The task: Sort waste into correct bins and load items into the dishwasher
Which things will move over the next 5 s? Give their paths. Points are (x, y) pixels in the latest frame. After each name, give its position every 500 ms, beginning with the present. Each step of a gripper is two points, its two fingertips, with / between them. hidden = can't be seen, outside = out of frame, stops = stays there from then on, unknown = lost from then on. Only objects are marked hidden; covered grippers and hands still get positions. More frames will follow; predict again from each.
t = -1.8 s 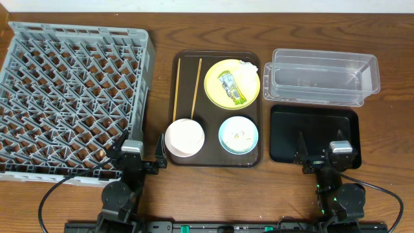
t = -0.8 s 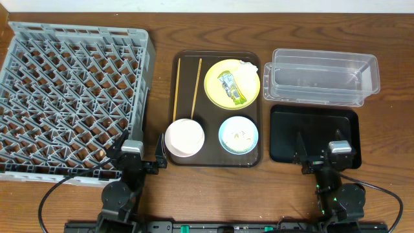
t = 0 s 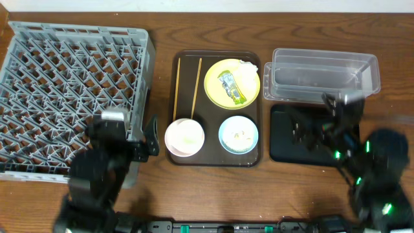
white cup: (185, 136) (185, 136) (185, 136) (185, 136) (205, 108) (217, 96) (204, 105) (204, 104) hidden hidden hidden
left gripper: (109, 113)/(154, 115) (168, 115)/(167, 137) (144, 122)/(148, 139) (135, 127)/(141, 143) (158, 110)/(161, 125) (199, 96)/(194, 101) (202, 107)/(197, 107) (202, 107)/(197, 107) (168, 116)/(163, 121) (132, 126)/(127, 136) (89, 136)/(80, 154)
right gripper: (287, 110)/(325, 95) (245, 79)/(251, 84) (208, 120)/(217, 124) (195, 134)/(203, 137) (216, 104)/(221, 107) (226, 89)/(232, 91) (214, 89)/(217, 94) (215, 84)/(218, 94) (220, 92)/(225, 101) (226, 100)/(232, 108) (224, 111)/(232, 117)

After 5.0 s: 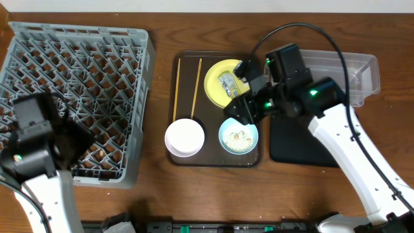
green snack wrapper: (232, 88) (232, 88) (232, 87) (231, 84) (231, 81) (256, 71) (293, 58) hidden (307, 78) stops
crumpled white tissue: hidden hidden (246, 72) hidden hidden hidden (246, 72) (246, 72) hidden hidden (263, 68)
left gripper: (89, 136)/(80, 154) (77, 142)/(67, 161) (74, 145)/(64, 164) (106, 134)/(100, 148) (138, 122)/(136, 132) (157, 115)/(157, 123) stops
right gripper: (224, 111)/(232, 117) (222, 113)/(231, 119) (222, 113)/(230, 119) (226, 102)/(233, 107) (229, 91)/(235, 96) (256, 77)/(261, 82) (292, 67)/(295, 75) (267, 68)/(269, 82) (234, 70)/(239, 80) (240, 70)/(245, 76) (261, 68)/(264, 74)

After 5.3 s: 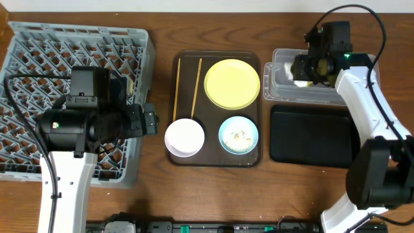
light blue bowl: (238, 135) (238, 135) (238, 134) (240, 132) (252, 124) (292, 124) (303, 121) (304, 118) (302, 116) (293, 115) (261, 123)
rice food scraps: (238, 138) (238, 138) (238, 138) (240, 136) (254, 128) (300, 131) (310, 140) (310, 140) (308, 138) stops
right gripper: (294, 69)/(295, 77) (266, 84)/(270, 95) (216, 137)/(226, 138) (220, 135)/(226, 134) (236, 123)/(241, 123) (282, 119)/(287, 121) (299, 117)/(302, 121) (300, 116)/(303, 119) (299, 114)/(301, 118) (288, 115)/(291, 119) (252, 128)/(257, 130)

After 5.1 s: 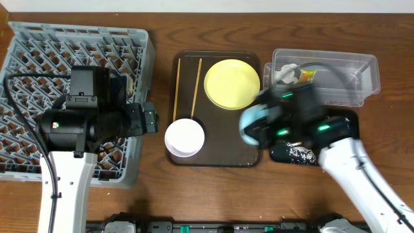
light blue bowl: (255, 124) (241, 134) stops
right gripper: (245, 130)/(250, 133) (226, 150)/(232, 146) (235, 116)/(239, 121) (241, 89)/(244, 100) (235, 90)/(239, 101) (234, 90)/(238, 102) (234, 91)/(237, 102) (259, 83)/(277, 85) (297, 88)/(336, 82) (306, 123)/(346, 123) (305, 129)/(345, 128)

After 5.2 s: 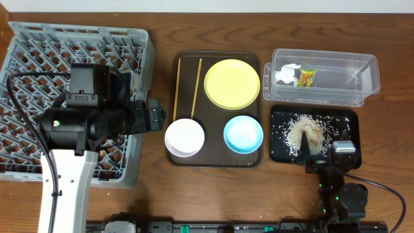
wooden chopstick: (196, 89) (196, 89) (196, 89) (196, 89) (196, 89) (188, 85) (137, 69) (135, 79) (132, 90) (131, 96) (131, 96)
left gripper: (164, 111)/(164, 118) (164, 111)/(164, 118) (174, 106)/(179, 111) (184, 101)/(195, 105) (192, 100)/(201, 102) (185, 96)/(190, 96) (133, 89)/(137, 89) (147, 89)/(155, 90) (162, 89)/(173, 91) (170, 91)/(183, 93) (171, 94)/(183, 96)

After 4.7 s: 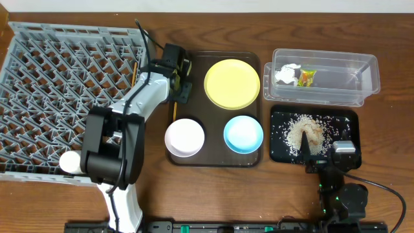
light blue bowl: (243, 135) (243, 135) (243, 135) (243, 135) (243, 135) (243, 135) (243, 135) (243, 135) (204, 117) (156, 95) (107, 73)
wooden chopstick: (177, 90) (177, 90) (182, 91) hidden hidden (130, 105) stops
left gripper: (170, 93)/(182, 95) (171, 95)/(183, 97) (179, 98)/(183, 98) (146, 92)/(150, 92) (133, 95)/(140, 96) (147, 100)/(157, 102) (193, 104)/(206, 106) (216, 125)/(228, 127) (184, 112)/(193, 115) (138, 89)/(146, 93) (93, 67)/(99, 72)

